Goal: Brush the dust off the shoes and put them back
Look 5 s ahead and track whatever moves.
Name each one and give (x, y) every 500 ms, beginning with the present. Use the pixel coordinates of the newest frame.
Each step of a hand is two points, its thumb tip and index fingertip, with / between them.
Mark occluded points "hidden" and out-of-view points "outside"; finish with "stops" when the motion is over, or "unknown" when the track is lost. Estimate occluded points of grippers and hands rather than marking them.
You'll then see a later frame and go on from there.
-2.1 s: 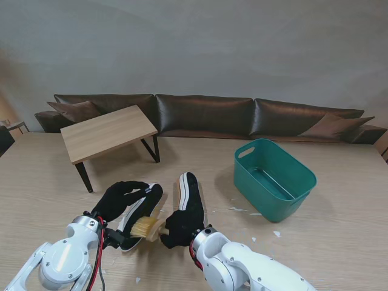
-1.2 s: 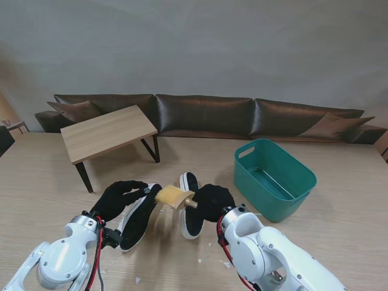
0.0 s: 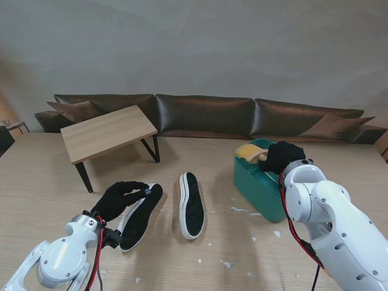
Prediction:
wooden brush with yellow bristles: (256, 154) (260, 161) (261, 168) (263, 177) (265, 186) (266, 188) hidden hidden hidden (266, 188) (266, 188)
left hand: (150, 192)/(149, 186) (150, 192)/(149, 186) (150, 193)/(149, 187) (151, 194)/(149, 188) (151, 194)/(150, 188) (154, 194)/(152, 189) (160, 198)/(158, 192) (163, 202)/(161, 194) (155, 198)/(147, 187) (149, 194)/(135, 184) (150, 202)/(135, 190)
right hand: (258, 163)/(269, 152) (263, 169)/(270, 156) (261, 173)/(268, 161) (258, 169)/(267, 158) (256, 163)/(267, 152) (243, 154)/(253, 146) (231, 170)/(238, 162) (222, 183)/(226, 176) (222, 185)/(226, 179) (222, 187)/(225, 181) (222, 188)/(225, 182)

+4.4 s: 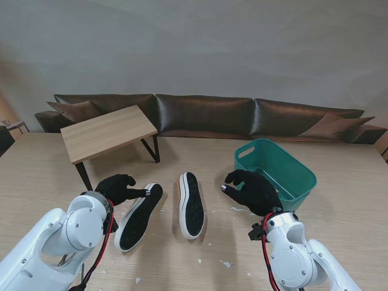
orange canvas sneaker: (139, 217) (139, 217) (139, 217) (136, 216) (128, 212) (134, 195) (148, 186) (154, 182) (156, 178) (159, 174) (163, 171)
left hand: (149, 192)/(135, 182) (150, 201)/(135, 189) (150, 210)/(135, 196) (147, 217)/(132, 199) (138, 219)/(126, 196) (145, 207)/(132, 182) (155, 202)/(146, 172) (159, 200)/(152, 169) (158, 196)/(152, 166) (148, 190)/(143, 166) (129, 180)/(126, 167)
right hand: (222, 187)/(226, 181) (222, 188)/(225, 182) (221, 188)/(225, 183) (220, 189)/(223, 184) (216, 189)/(218, 184) (204, 177)/(206, 167) (186, 172)/(184, 149) (170, 180)/(166, 151) (162, 185)/(160, 158) (157, 184)/(161, 157) (155, 178)/(160, 155)

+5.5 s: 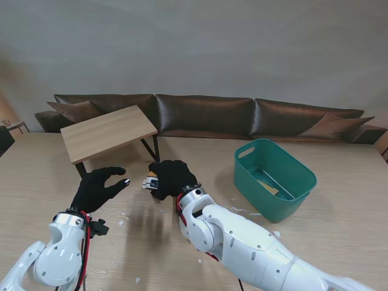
orange canvas sneaker: (161, 179) (151, 202) (147, 213) (146, 218) stops
left hand: (129, 181)/(125, 171) (131, 182)/(127, 174) (130, 183)/(126, 176) (129, 184)/(125, 177) (130, 185)/(126, 178) (131, 185)/(127, 178) (131, 183)/(128, 177) (135, 184)/(131, 177) (144, 189)/(141, 181) (157, 200)/(162, 185) (170, 211)/(182, 189)
right hand: (152, 193)/(149, 168) (144, 223)/(138, 196) (140, 243)/(131, 215) (140, 253)/(131, 226) (139, 253)/(129, 233) (137, 248)/(129, 229) (135, 236)/(131, 216) (149, 225)/(146, 202) (178, 207)/(176, 187) (192, 196)/(192, 179) (207, 184)/(209, 169)

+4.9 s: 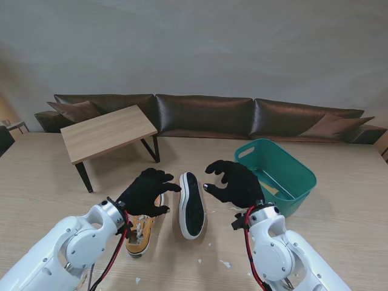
orange canvas sneaker: (191, 206) (191, 206) (191, 206) (192, 205) (193, 204) (194, 202) (193, 193) (192, 184) (191, 175) (188, 163) (189, 160)
left hand: (169, 210)/(180, 189) (176, 215)/(190, 193) (177, 217)/(190, 197) (179, 217)/(195, 199) (183, 216)/(205, 201) (189, 212)/(208, 199) (193, 202)/(206, 183) (197, 193)/(204, 168) (200, 182)/(199, 154) (198, 166)/(185, 144) (200, 158)/(183, 141)
right hand: (204, 186)/(206, 171) (216, 176)/(219, 162) (218, 175)/(221, 161) (219, 175)/(222, 161) (220, 175)/(224, 162) (223, 173)/(227, 162) (226, 170)/(230, 158) (228, 167)/(232, 154) (228, 165)/(232, 151) (219, 171)/(222, 155) (200, 187)/(205, 165)

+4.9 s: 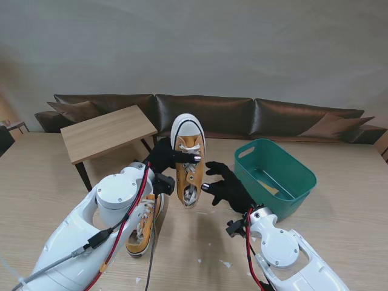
orange canvas sneaker: (189, 159) (191, 162) (193, 168) (190, 172) (187, 176) (190, 183) (189, 194) (186, 202) (185, 208) (188, 212) (188, 212)
left hand: (200, 158)/(183, 141) (202, 159)/(184, 143) (202, 163)/(184, 146) (193, 158)/(179, 143) (185, 153)/(173, 141) (166, 138)/(162, 124) (164, 164)/(162, 148) (160, 173)/(158, 158) (157, 179)/(155, 165) (155, 183)/(154, 168) (155, 184)/(154, 171)
right hand: (202, 186)/(206, 164) (191, 191)/(200, 169) (191, 188)/(201, 174) (190, 192)/(199, 179) (188, 196)/(196, 183) (191, 202)/(200, 189) (190, 210)/(199, 197) (186, 218)/(196, 207) (183, 224)/(194, 214) (182, 230)/(195, 218) (182, 231)/(196, 216)

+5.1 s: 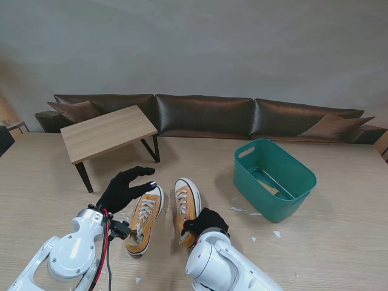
left hand: (155, 184)/(155, 171) (157, 186)/(156, 173) (158, 187)/(158, 175) (158, 192)/(158, 179) (157, 200)/(157, 186) (147, 218)/(147, 202) (128, 246)/(132, 227) (126, 257)/(136, 233) (132, 258)/(138, 239) (133, 260)/(139, 240) (132, 264)/(138, 241)
right hand: (182, 231)/(196, 216) (189, 228)/(202, 210) (189, 226)/(205, 207) (190, 213)/(205, 197) (192, 201)/(200, 188) (200, 198)/(202, 185) (204, 199)/(205, 186) stops

